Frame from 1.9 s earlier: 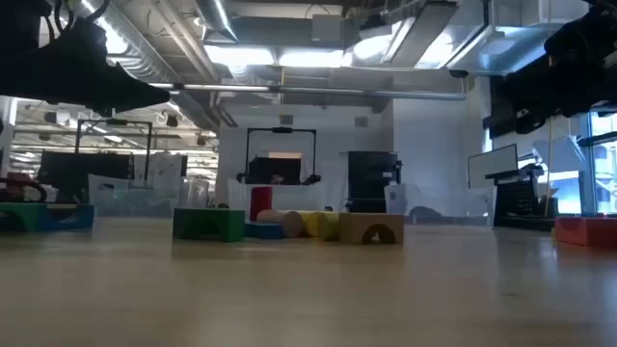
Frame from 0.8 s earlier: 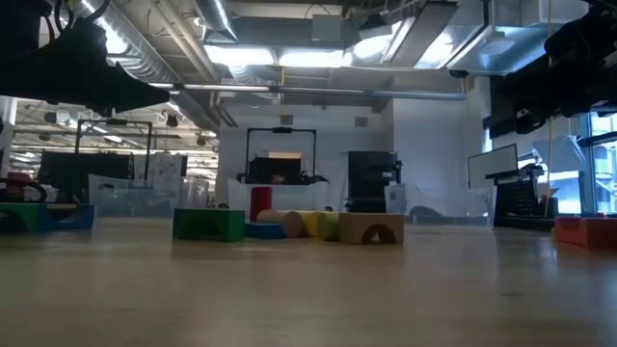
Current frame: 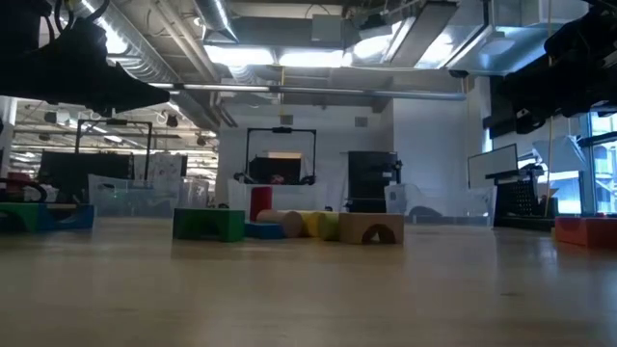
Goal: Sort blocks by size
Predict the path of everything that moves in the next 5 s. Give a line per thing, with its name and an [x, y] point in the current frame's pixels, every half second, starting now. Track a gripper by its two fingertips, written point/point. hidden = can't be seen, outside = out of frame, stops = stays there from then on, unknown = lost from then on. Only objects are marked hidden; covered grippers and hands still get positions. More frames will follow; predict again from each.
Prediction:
robot's left gripper: [169, 99]/[169, 99] [169, 99]/[169, 98] [169, 99]/[169, 98] [169, 93]/[169, 92] [171, 73]/[171, 72] [200, 57]/[200, 56] [253, 57]/[253, 56] [272, 99]/[272, 99] [256, 127]/[260, 121] [253, 163]/[260, 159] [257, 179]/[268, 177]
robot's right gripper: [498, 90]/[497, 91] [498, 90]/[497, 91] [497, 91]/[496, 91] [495, 91]/[495, 91] [480, 85]/[480, 86] [462, 74]/[461, 75] [447, 75]/[447, 75] [435, 72]/[435, 73] [428, 81]/[425, 96] [421, 93]/[420, 108] [418, 100]/[418, 113]

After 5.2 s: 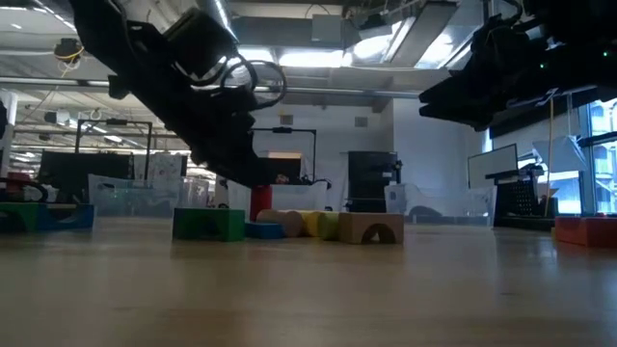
red cylinder block: [261, 204] [260, 204] [264, 196] [279, 141] [267, 144] [257, 179] [254, 201] [252, 213] stops
robot's left gripper: [257, 186]/[267, 186] [264, 202]/[276, 204] [269, 201]/[275, 202] [286, 129]/[292, 129] [270, 139]/[277, 139] [263, 176]/[269, 178] [261, 184]/[270, 187] [275, 152]/[282, 154] [286, 142]/[283, 138] [281, 192]/[269, 195] [283, 208]/[272, 212]

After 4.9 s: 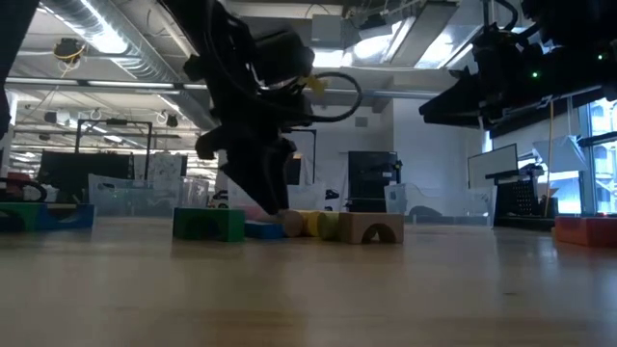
natural wood cylinder block: [280, 223] [281, 223] [281, 220] [283, 191] [297, 125] [287, 162] [286, 185] [288, 213] stops
yellow cylinder block: [303, 223] [304, 223] [308, 223] [307, 223] [297, 223] [281, 224] stops
flat blue block: [262, 230] [259, 231] [244, 231] [244, 231] [244, 231] [244, 231] [244, 231] [244, 231] [244, 231] [244, 231] [237, 231]
robot's left gripper: [284, 208]/[273, 211] [282, 221]/[270, 225] [280, 228]/[272, 231] [275, 185]/[269, 185] [292, 135]/[296, 136] [285, 165]/[289, 167] [282, 168]/[287, 170] [288, 156]/[293, 158] [275, 157]/[267, 156] [287, 179]/[268, 179] [275, 212]/[258, 217]

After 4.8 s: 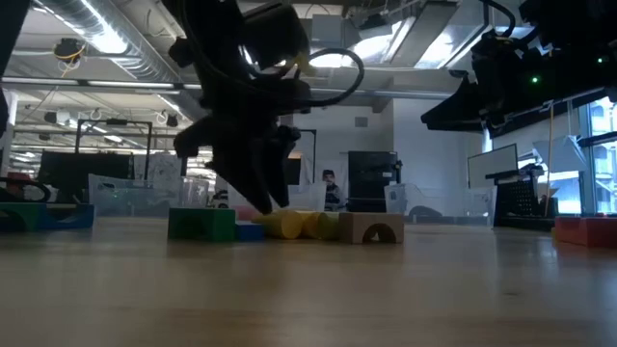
yellow cylinder block: [277, 224] [274, 224] [272, 224] [275, 201] [291, 133] [293, 139] [292, 164] [291, 180] hidden hidden hidden
flat blue block: [244, 231] [227, 231] [214, 231] stops
robot's left gripper: [283, 204]/[267, 211] [273, 225]/[256, 231] [270, 228]/[260, 233] [277, 202]/[268, 204] [292, 139]/[290, 139] [289, 143]/[294, 144] [289, 175]/[295, 176] [289, 177]/[295, 178] [290, 170]/[298, 172] [310, 157]/[310, 158] [314, 170]/[301, 172]

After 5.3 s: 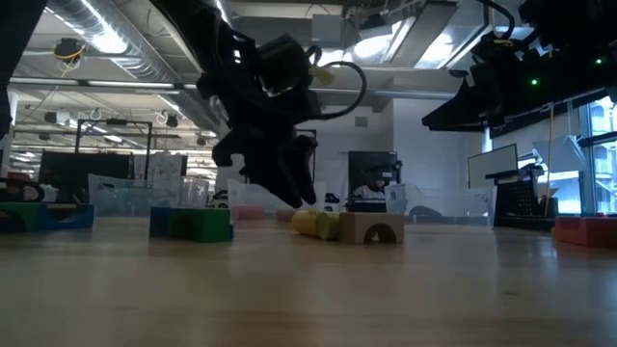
yellow cylinder block: [308, 224] [310, 224] [312, 221] [312, 151] [289, 147] [273, 170] [269, 180] [268, 180] hidden hidden hidden
robot's left gripper: [313, 201]/[298, 205] [315, 228]/[300, 233] [314, 223]/[306, 226] [314, 149]/[312, 153] [284, 147]/[288, 149] [265, 175]/[270, 177] [264, 182]/[270, 184] [262, 184]/[268, 186] [258, 185]/[268, 188] [278, 173]/[286, 175] [304, 160]/[313, 156]

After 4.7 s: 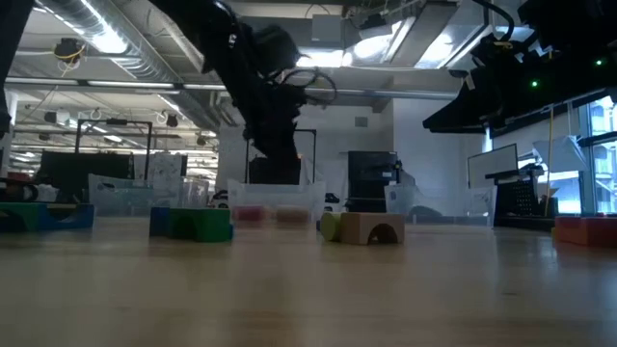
light green cylinder block: [336, 227] [336, 227] [335, 227] [334, 227] [336, 227] [325, 165] [291, 125] [273, 173] [272, 214] stops
robot's left gripper: [288, 167]/[297, 167] [311, 161]/[321, 156] [331, 203]/[345, 200] [330, 226]/[344, 227] [335, 231]/[336, 237] [313, 161]/[314, 163] [281, 130]/[286, 132] [266, 175]/[271, 178] [263, 173]/[273, 176] [274, 131]/[281, 132] [268, 95]/[273, 92]
robot's right gripper: [422, 125]/[429, 130] [422, 124]/[429, 129] [422, 124]/[429, 129] [422, 125]/[429, 130] [422, 125]/[429, 130] [422, 125]/[429, 130] [422, 125]/[429, 130] [422, 125]/[429, 130] [422, 125]/[428, 130] [421, 123]/[426, 129] [413, 103]/[416, 111]

